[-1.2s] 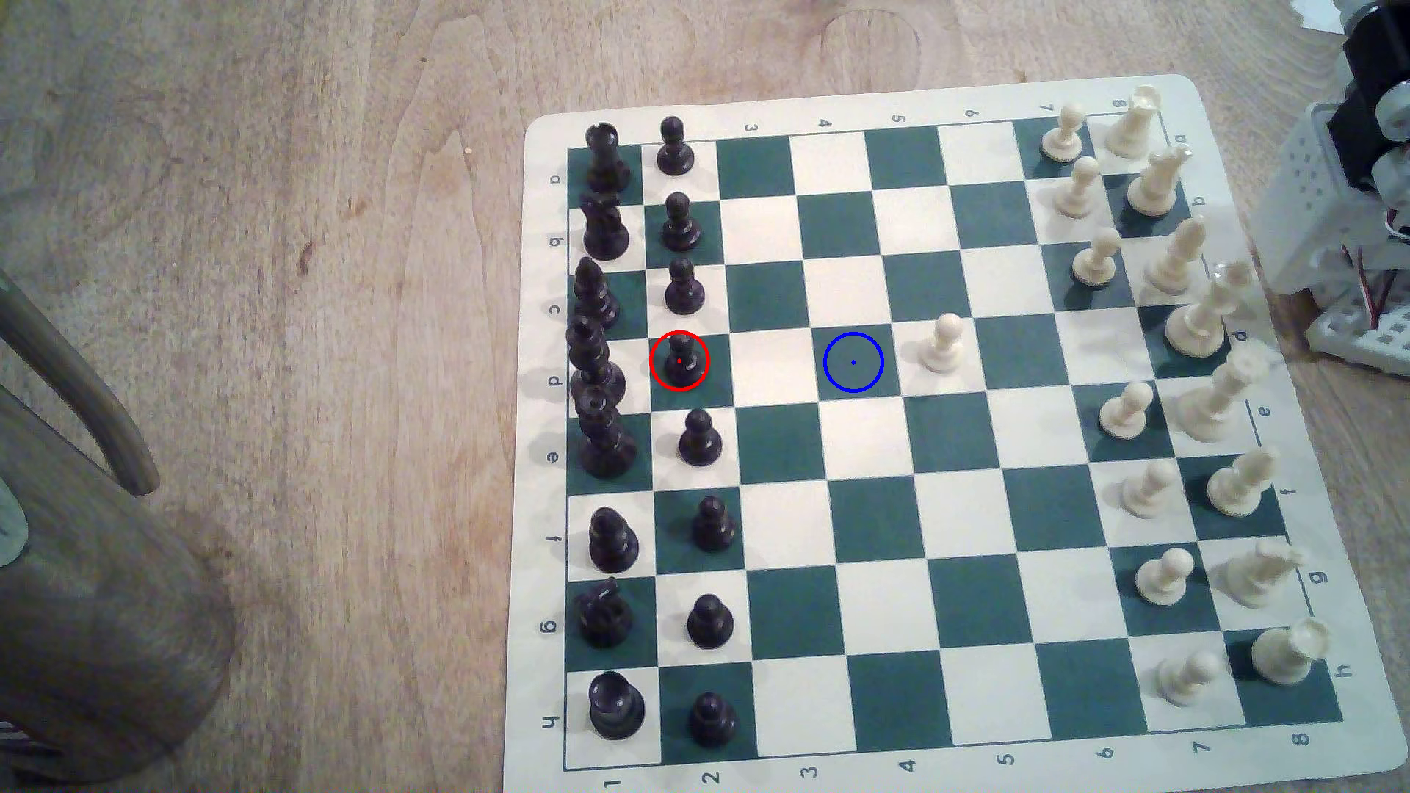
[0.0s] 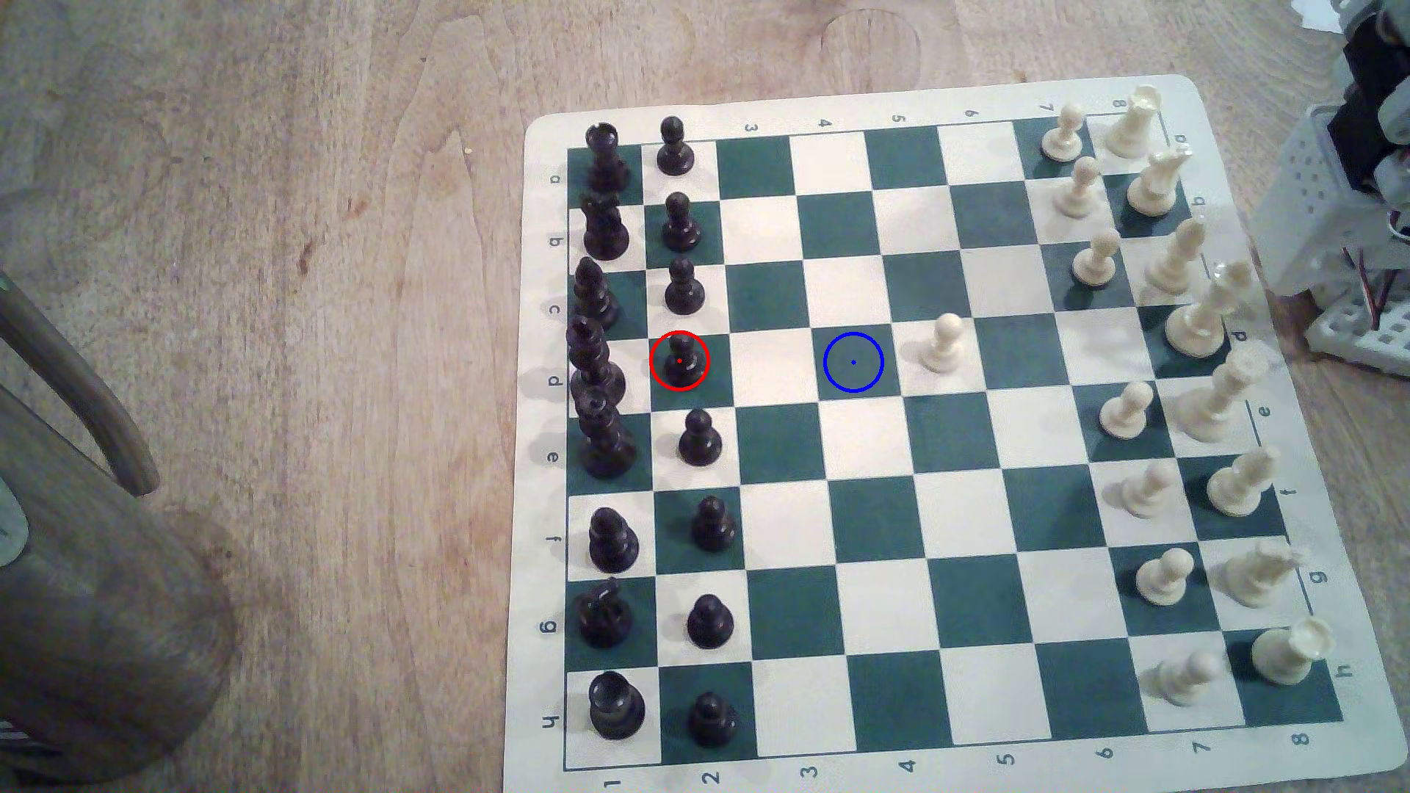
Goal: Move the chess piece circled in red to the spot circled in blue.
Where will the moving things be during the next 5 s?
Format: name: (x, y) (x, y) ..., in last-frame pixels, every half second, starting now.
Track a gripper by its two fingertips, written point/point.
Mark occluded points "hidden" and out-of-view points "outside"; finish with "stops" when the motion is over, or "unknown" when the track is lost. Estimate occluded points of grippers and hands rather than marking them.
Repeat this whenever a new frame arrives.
gripper: outside outside (844, 153)/(844, 152) (753, 250)/(752, 247) (688, 282)/(689, 273) (688, 329)/(691, 292) (688, 344)/(691, 309) (679, 358)/(683, 325) (668, 357)/(672, 326) (674, 363)/(677, 336) (674, 362)/(676, 348)

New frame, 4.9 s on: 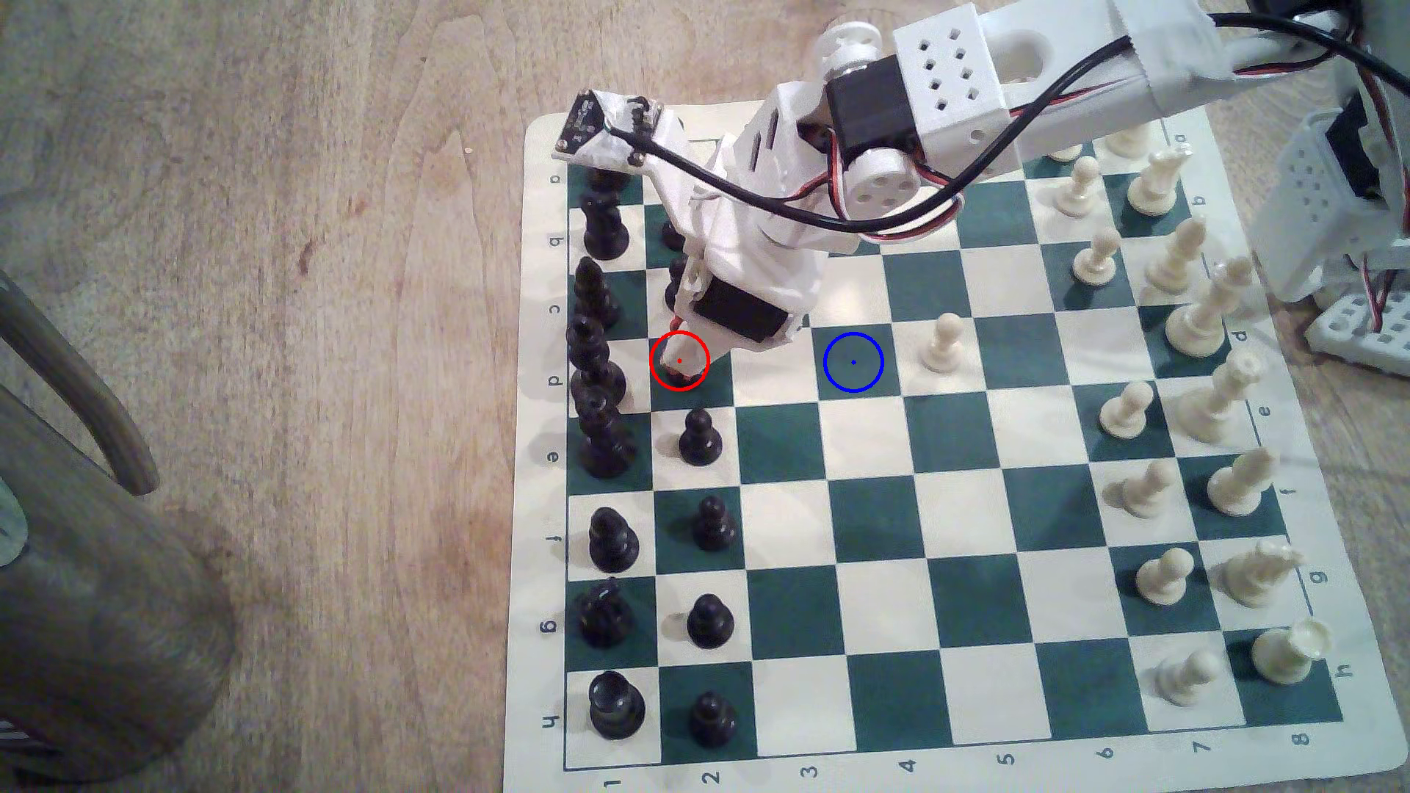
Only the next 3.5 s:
black pawn: (683, 359) (688, 359) (709, 330) (773, 293) (845, 318) (857, 346) stops
gripper: (674, 363)/(676, 346) (672, 360)/(674, 348) (685, 331)/(686, 319) (773, 275)/(773, 262) (844, 331)/(843, 318) (847, 354)/(845, 342) (853, 367)/(851, 355) (844, 354)/(842, 342)

